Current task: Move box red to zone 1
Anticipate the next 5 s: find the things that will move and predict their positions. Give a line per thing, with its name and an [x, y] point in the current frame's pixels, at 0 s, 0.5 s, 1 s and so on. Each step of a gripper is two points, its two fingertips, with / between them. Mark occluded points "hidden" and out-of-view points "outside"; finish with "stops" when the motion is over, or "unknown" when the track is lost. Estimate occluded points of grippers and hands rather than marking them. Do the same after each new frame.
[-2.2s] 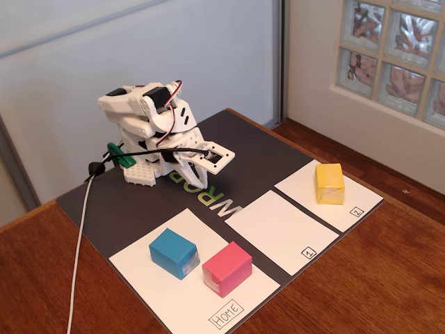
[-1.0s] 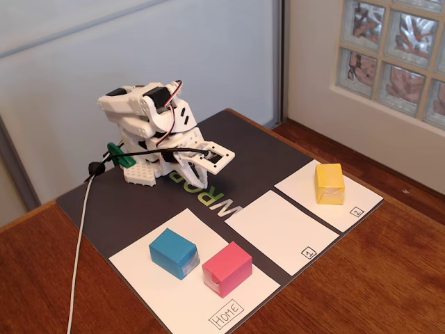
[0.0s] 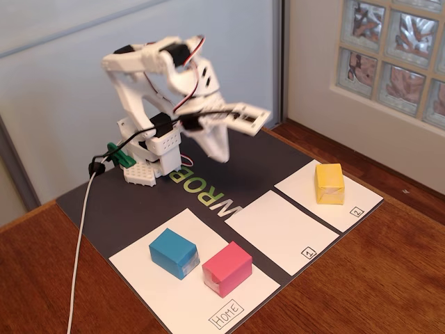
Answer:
red box: [227, 269] [227, 269] [227, 269] [227, 269] [227, 269] [227, 269] [227, 269] [231, 271] [238, 280] [236, 279] [234, 264]
white robot gripper: [222, 161]/[227, 159] [220, 176]/[224, 175] [217, 190]/[222, 191] [210, 218]/[216, 220] [200, 236]/[226, 242] [194, 237]/[240, 250] [195, 251]/[248, 264] [208, 269]/[257, 277] [220, 270]/[259, 277] [222, 267]/[255, 274] [218, 255]/[254, 252]

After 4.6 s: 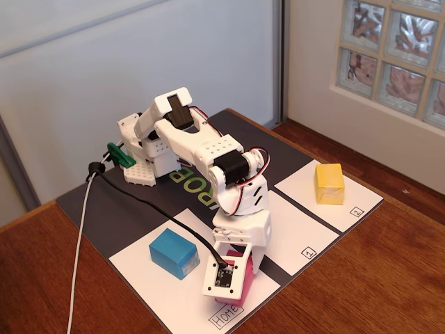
red box: [235, 278] [234, 261] [268, 218] [300, 173] [271, 165] [276, 184] [281, 203] [282, 213] [281, 216] [280, 219] [280, 220]
white robot gripper: [222, 266]/[254, 273] [218, 252]/[254, 247] [249, 220]/[272, 207] [280, 184]/[291, 166] [252, 174]/[266, 156] [258, 193]/[270, 174] [264, 211]/[274, 192] [266, 220]/[275, 201] [265, 224]/[274, 204] [264, 227]/[273, 207] [261, 231]/[273, 208]

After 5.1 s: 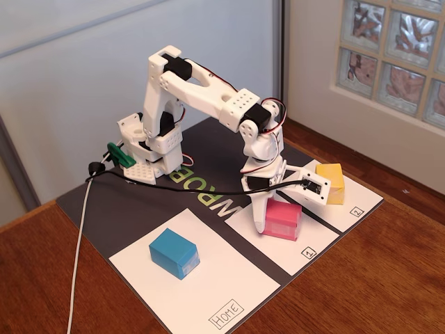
white robot gripper: [260, 232]/[273, 208] [257, 202]/[270, 182] [234, 157]/[248, 139] [217, 157]/[227, 145] [200, 157]/[206, 151] [187, 162]/[190, 161] [192, 184]/[195, 183] [196, 192]/[200, 191] stops

